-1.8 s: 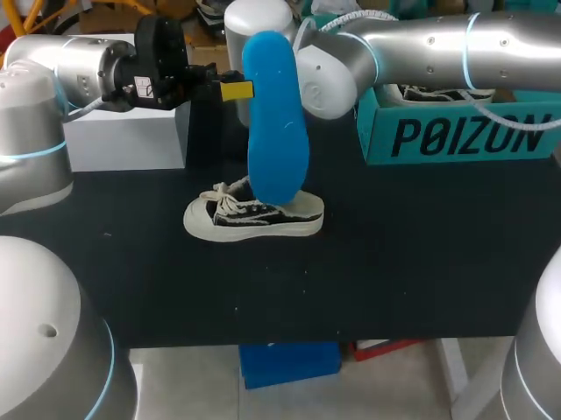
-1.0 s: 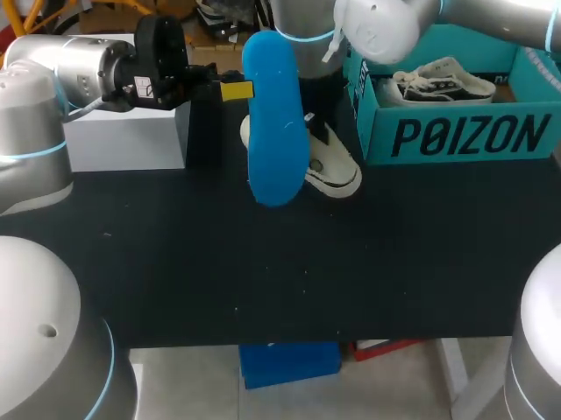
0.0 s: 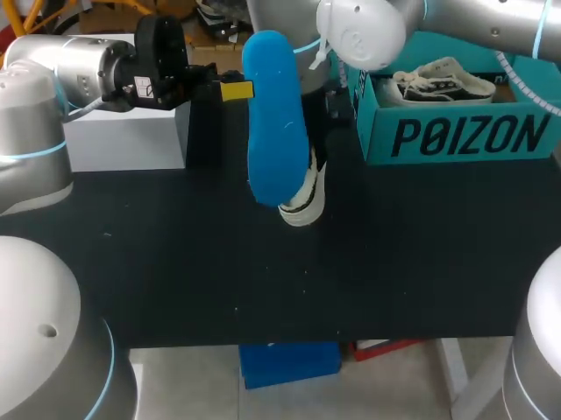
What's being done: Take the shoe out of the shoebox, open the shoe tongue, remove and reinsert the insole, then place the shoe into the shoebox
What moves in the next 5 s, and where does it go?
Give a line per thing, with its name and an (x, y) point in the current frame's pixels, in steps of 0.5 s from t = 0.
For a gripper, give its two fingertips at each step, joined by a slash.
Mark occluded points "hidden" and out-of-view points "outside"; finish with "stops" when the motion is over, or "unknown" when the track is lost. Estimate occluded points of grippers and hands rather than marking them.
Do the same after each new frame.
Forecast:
black and white canvas sneaker: (295, 171) (292, 184) (291, 197) (290, 203) stops
robot's right gripper: (316, 168)/(317, 168) (308, 184)/(309, 184) (302, 198)/(303, 198) (294, 203)/(316, 203) (289, 187)/(332, 192) (296, 168)/(341, 179) (304, 153)/(345, 171) (307, 152)/(344, 175) (321, 135)/(349, 167) (325, 126)/(341, 162) (325, 126)/(334, 160)

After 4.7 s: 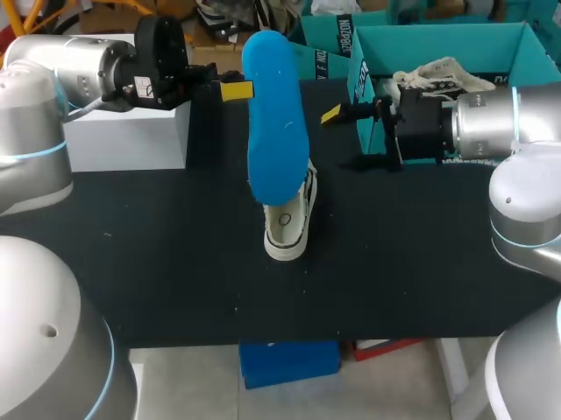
white insole with blue underside: (276, 119) (276, 119) (276, 119) (278, 107) (269, 150) (268, 156) (268, 158) (248, 220) (238, 255) (248, 233) (259, 211)
robot's left gripper: (253, 87)/(252, 87) (253, 87)/(252, 87) (253, 87)/(252, 87) (256, 85)/(256, 86) (252, 142)/(252, 143) (251, 159)/(250, 161) (250, 168)/(250, 169) (228, 242)/(227, 243) (218, 284)/(218, 285) (232, 270)/(232, 271) (242, 238)/(242, 239)
robot's right gripper: (322, 122)/(334, 159) (330, 133)/(336, 165) (338, 138)/(333, 170) stops

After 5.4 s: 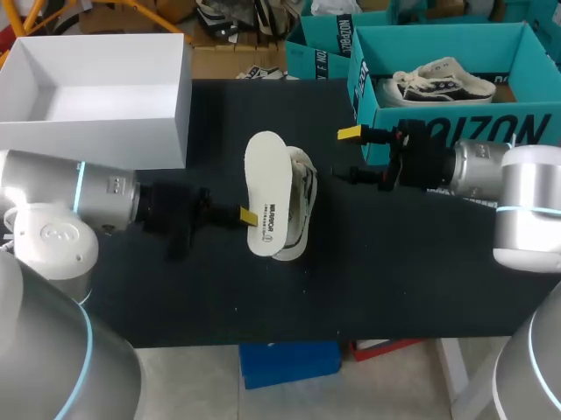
robot's left gripper: (256, 222)/(256, 223) (261, 220)/(260, 220) (260, 220)/(260, 220) (260, 220)/(260, 220) (260, 220)/(260, 220) (260, 220)/(260, 220) (260, 220)/(260, 220) (260, 220)/(260, 220) (260, 219)/(256, 222) (250, 203)/(222, 219) (260, 190)/(217, 197)
robot's right gripper: (337, 137)/(331, 168) (337, 136)/(331, 167) (330, 141)/(327, 172) (305, 149)/(310, 180) (287, 155)/(292, 183) (279, 157)/(284, 184) (277, 167)/(281, 189) (276, 177)/(276, 179) stops

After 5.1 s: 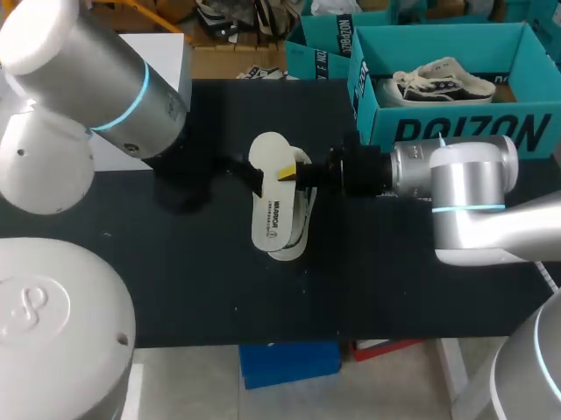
robot's left gripper: (261, 193)/(217, 199) (263, 196)/(215, 199) (291, 181)/(242, 187) (299, 186)/(249, 188) (302, 171)/(253, 173) (298, 144)/(250, 147) (297, 124)/(252, 128) (301, 115)/(257, 120) (303, 126)/(258, 130) (301, 142)/(252, 146) (295, 169)/(244, 174)

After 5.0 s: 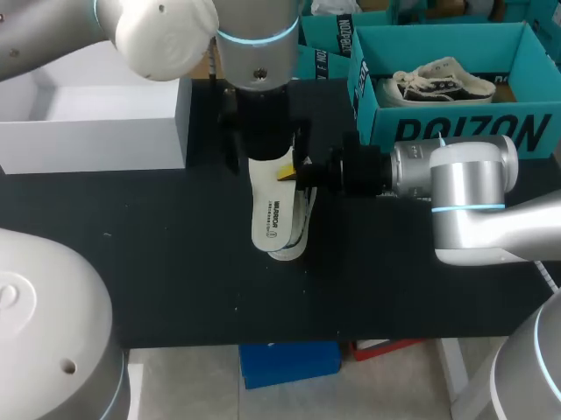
white insole with blue underside: (273, 192) (273, 192) (273, 192) (273, 192) (273, 192) (273, 192) (273, 192) (273, 192) (273, 192) (270, 197) (264, 210)
robot's left gripper: (295, 169)/(244, 174) (300, 190)/(248, 195) (282, 185)/(235, 195) (254, 180)/(217, 196) (245, 178)/(221, 202) (242, 175)/(223, 203) (233, 170)/(224, 201) (243, 167)/(240, 196) (257, 168)/(257, 192) (266, 171)/(266, 181) (271, 180)/(271, 181)

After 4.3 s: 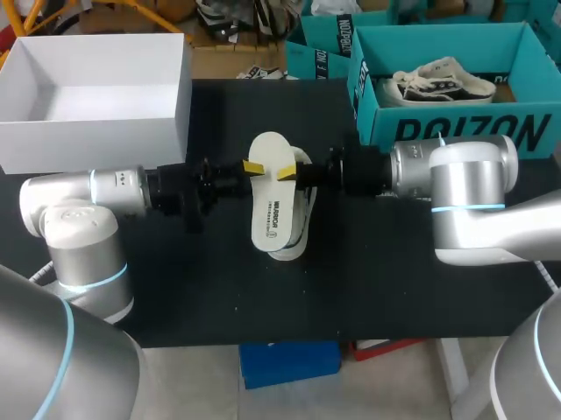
white insole with blue underside: (273, 192) (266, 204) (260, 217) (253, 230) (243, 255) (242, 261) (249, 255) (255, 249) (266, 238) (273, 227) (277, 221)
robot's left gripper: (263, 172)/(263, 184) (269, 176)/(269, 178) (266, 185)/(266, 187) (256, 213)/(255, 215) (248, 238)/(247, 240) (241, 252)/(240, 254) (245, 268)/(244, 270) (257, 244)/(256, 246) (272, 225)/(271, 227) (280, 214)/(278, 216) (283, 209)/(281, 210)
robot's right gripper: (276, 177)/(276, 178) (276, 177)/(276, 178) (288, 169)/(293, 186) (315, 176)/(327, 204) (337, 190)/(353, 219) (354, 203)/(374, 233) (361, 211)/(381, 242) stops

